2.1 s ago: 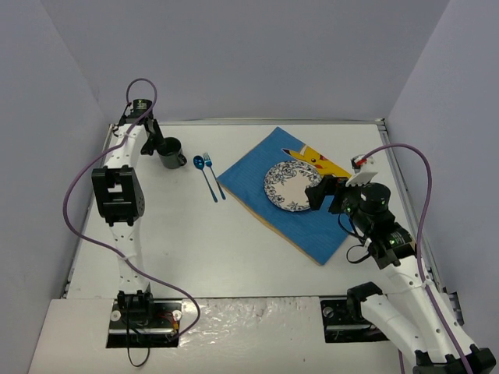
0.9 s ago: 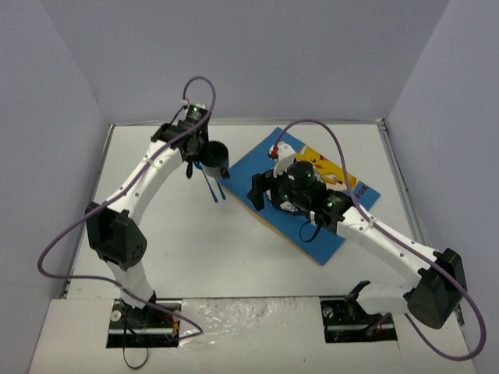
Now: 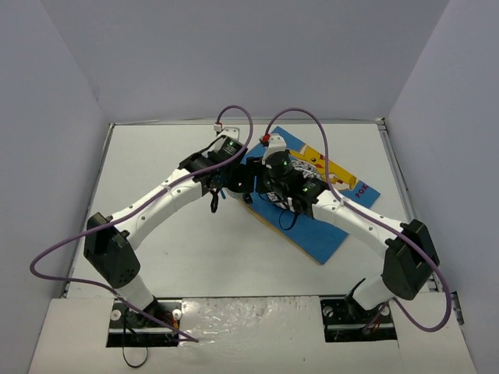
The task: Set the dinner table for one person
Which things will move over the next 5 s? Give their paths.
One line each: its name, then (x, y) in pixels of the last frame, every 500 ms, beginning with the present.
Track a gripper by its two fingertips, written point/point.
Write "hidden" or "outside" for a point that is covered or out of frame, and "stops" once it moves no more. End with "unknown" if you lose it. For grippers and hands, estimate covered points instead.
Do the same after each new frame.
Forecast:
dark green mug: (240, 182) (250, 183) (286, 178) (331, 177) (355, 188) (360, 188) (361, 188) (361, 188) (362, 189) hidden hidden
robot's left gripper: (224, 178)/(226, 178) (226, 178)/(232, 179) (207, 169)/(239, 169) (156, 191)/(189, 191) (145, 207)/(177, 207) (142, 207)/(174, 206) (141, 207)/(173, 206) (140, 207)/(172, 206) (144, 209)/(175, 207) (164, 198)/(191, 189) (188, 179)/(208, 171)
robot's right gripper: (243, 180)/(260, 177) (254, 177)/(257, 177) (283, 178)/(285, 178) (345, 174)/(348, 175) (369, 186)/(372, 186) (373, 184)/(376, 185) (374, 185)/(376, 186) (371, 187)/(380, 189) (379, 156)/(408, 166) (335, 144)/(364, 151) (311, 166)/(339, 166)

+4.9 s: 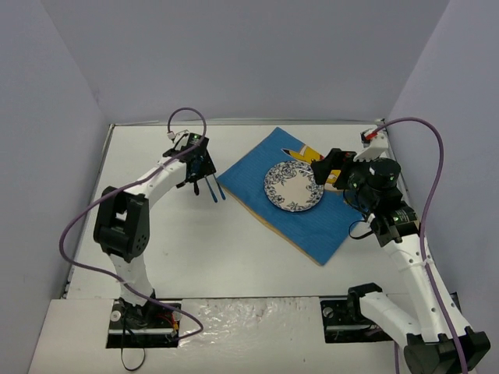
blue metal fork: (214, 176) (214, 176) (214, 176) (214, 176) (212, 165) (228, 159) (250, 161) (255, 165) stops
robot's left gripper: (185, 181)/(206, 172) (207, 170)/(217, 166) (210, 173)/(217, 171) (212, 175)/(214, 174) (208, 172)/(209, 172) (227, 147)/(228, 147) (256, 157)/(257, 157) (259, 164)/(260, 164) (258, 166)/(259, 167) (246, 160)/(257, 168) (205, 141)/(232, 140)
robot's right gripper: (312, 163)/(341, 163) (307, 176)/(334, 175) (306, 179)/(333, 178) (306, 181)/(332, 180) (307, 181)/(333, 179) (307, 182)/(334, 180) stops

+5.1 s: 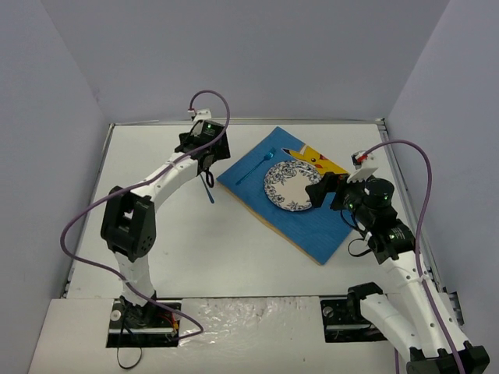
blue metal spoon: (202, 180) (202, 180) (202, 180) (209, 181) (249, 191) (301, 210) (321, 223) (324, 221) stops
robot's left gripper: (195, 156)/(220, 151) (189, 178)/(206, 172) (195, 177)/(199, 176) (196, 179)/(197, 178) (257, 182)/(258, 182) (313, 205)/(314, 206) (327, 217)/(328, 218) (327, 219)/(328, 220) (327, 219)/(328, 220) (326, 218)/(332, 221) (312, 210)/(330, 219)
robot's right gripper: (307, 187)/(333, 185) (307, 192)/(333, 188) (307, 194)/(334, 191) (308, 194)/(335, 190) (319, 187)/(347, 182) (336, 192)/(368, 187) (344, 199)/(378, 193) (344, 200)/(377, 194) (344, 200)/(377, 194) (343, 201)/(377, 195) (351, 200)/(388, 192)

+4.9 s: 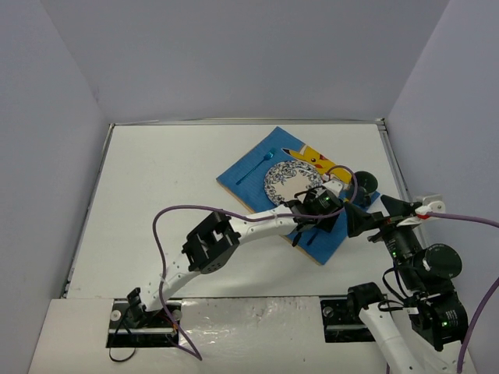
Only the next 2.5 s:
robot's left gripper: (314, 215)/(329, 222) (280, 182)/(310, 191) (164, 173)/(200, 170) (108, 207)/(146, 201) (90, 216)/(128, 205) (87, 218)/(124, 205)
robot's right gripper: (347, 201)/(382, 194) (372, 198)/(413, 194) (385, 209)/(427, 213) (387, 213)/(429, 218) (384, 212)/(424, 217) (383, 212)/(424, 217)

